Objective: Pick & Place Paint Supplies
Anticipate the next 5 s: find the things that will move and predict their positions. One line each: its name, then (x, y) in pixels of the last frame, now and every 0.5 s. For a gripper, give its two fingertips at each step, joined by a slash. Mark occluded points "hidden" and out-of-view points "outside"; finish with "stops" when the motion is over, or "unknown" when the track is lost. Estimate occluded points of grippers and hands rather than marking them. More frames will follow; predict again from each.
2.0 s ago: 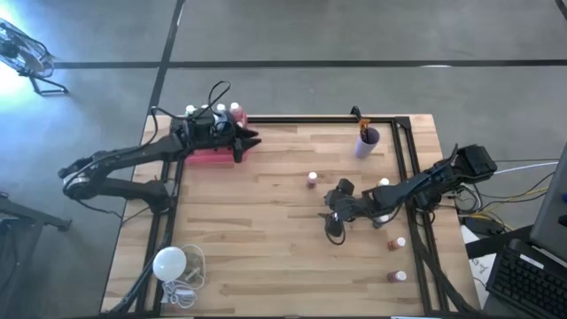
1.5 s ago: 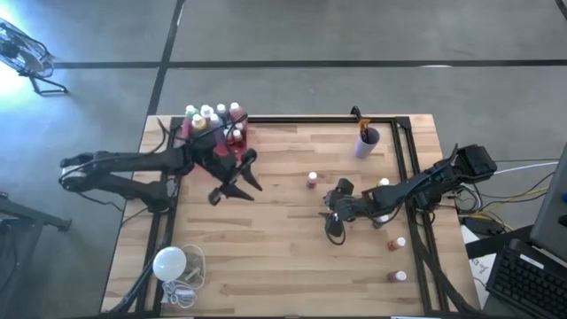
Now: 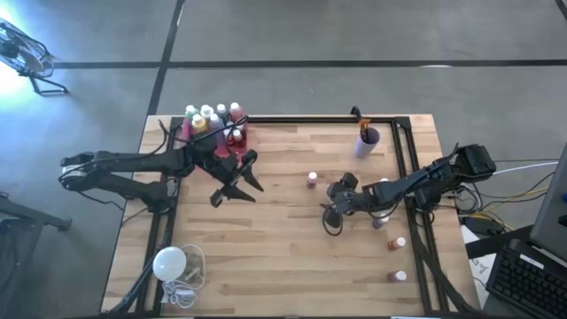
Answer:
robot's left gripper: (264, 191)/(256, 200) (264, 191)/(256, 201) (264, 191)/(256, 201) (264, 191)/(256, 200) (264, 190)/(257, 200) (264, 190)/(257, 199) (264, 190)/(257, 199) (264, 190)/(257, 199) (264, 191)/(257, 199) (264, 191)/(257, 199) (269, 180)/(265, 190)
robot's right gripper: (320, 204)/(327, 190) (319, 203)/(325, 189) (317, 198)/(323, 183) (315, 195)/(321, 181) (311, 193)/(318, 179) (310, 193)/(316, 181) (309, 194)/(315, 184) (307, 193)/(312, 183) (308, 189)/(312, 182) (308, 187)/(311, 182) (306, 198)/(307, 192)

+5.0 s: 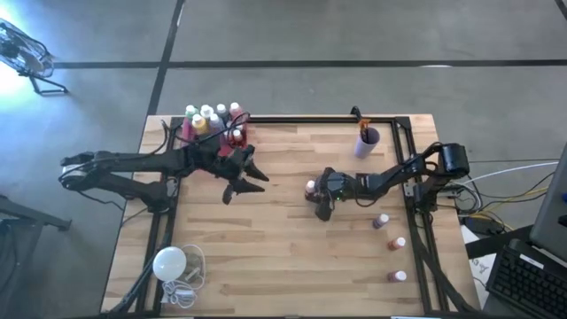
small pink paint bottle: (310, 189) (309, 198) stops
robot's left gripper: (269, 180)/(265, 190) (280, 180)/(279, 190) (301, 183)/(299, 197) (309, 190)/(306, 204) (315, 194)/(312, 209) (312, 192)/(309, 206) (309, 183)/(307, 198) (311, 191)/(309, 206) (312, 192)/(311, 207) stops
robot's right gripper: (306, 198)/(307, 192) (304, 209)/(305, 203) (304, 213)/(304, 206) stops

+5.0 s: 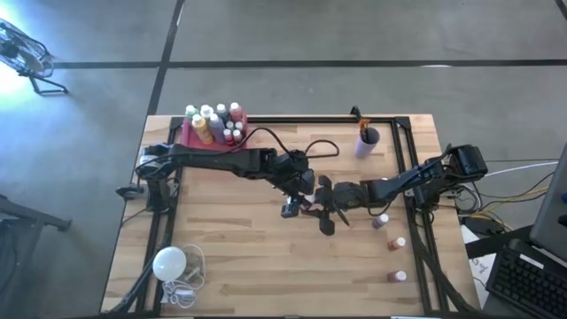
small pink paint bottle: (307, 202) (294, 191) (282, 179) (257, 161) (237, 146) (233, 142) (235, 143) (239, 142) stops
robot's left gripper: (312, 197)/(310, 204) (310, 197)/(309, 204) (292, 172)/(294, 179) (260, 153)/(264, 159) (236, 140)/(242, 144) (232, 135)/(237, 139) (233, 138)/(239, 141) (238, 137)/(244, 140) stops
robot's right gripper: (302, 213)/(302, 206) (302, 215)/(302, 204) (305, 213)/(308, 199) (304, 201)/(310, 186) (304, 195)/(310, 181) stops

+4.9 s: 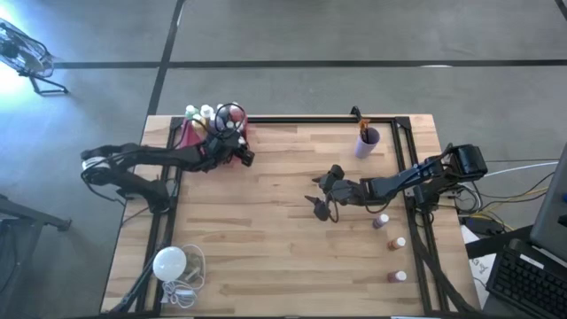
robot's left gripper: (238, 138)/(247, 143) (240, 124)/(249, 129) (268, 135)/(272, 143) (292, 167)/(293, 177) (300, 183)/(300, 194) stops
robot's right gripper: (305, 197)/(312, 181) (306, 196)/(312, 182) (306, 196)/(312, 184) (306, 197)/(311, 186) (319, 201)/(324, 190) (347, 212)/(351, 203) (361, 231)/(364, 222) (384, 221)/(388, 215) (392, 199)/(398, 193) (389, 187)/(398, 180) (384, 187)/(394, 179)

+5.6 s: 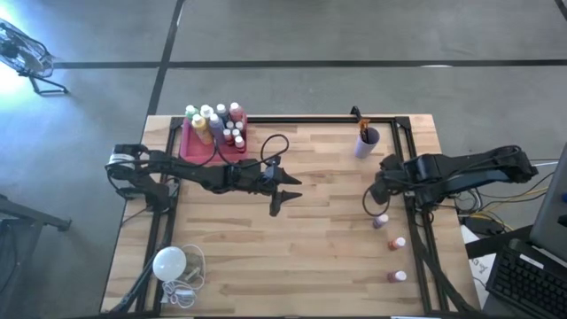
small brown paint bottle: hidden hidden hidden hidden hidden hidden (345, 199) (332, 207) (321, 215) (311, 222) (309, 220)
robot's left gripper: (301, 183)/(302, 194) (301, 183)/(302, 194) (301, 184)/(301, 195) (301, 184)/(302, 195) (301, 184)/(301, 195) (298, 186)/(299, 197) (293, 191)/(293, 202) (304, 206)/(303, 217) (314, 211)/(311, 222) stops
robot's right gripper: (381, 186)/(392, 179) (375, 191)/(386, 183) (377, 188)/(386, 182) (380, 186)/(385, 183) (379, 186)/(383, 183) (361, 190)/(365, 186) (344, 200)/(347, 196) (333, 208)/(334, 203) (321, 219)/(322, 213) (313, 223)/(313, 216) (311, 219)/(311, 213)

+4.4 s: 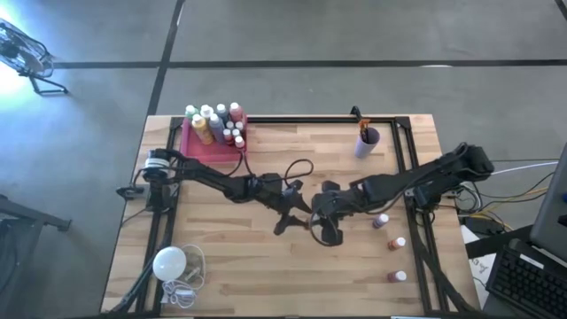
robot's left gripper: (313, 213)/(309, 225) (317, 212)/(312, 226) (316, 213)/(312, 226) (315, 215)/(312, 224) (316, 215)/(312, 224) (315, 216)/(312, 225) (319, 213)/(315, 222) (321, 210)/(318, 220) stops
robot's right gripper: (315, 223)/(315, 216) (311, 220)/(311, 214) (311, 219)/(311, 213) (311, 220)/(311, 213) (315, 219)/(315, 211) (324, 214)/(325, 203) (321, 221)/(322, 211) (314, 224)/(315, 211) (307, 221)/(309, 205) stops

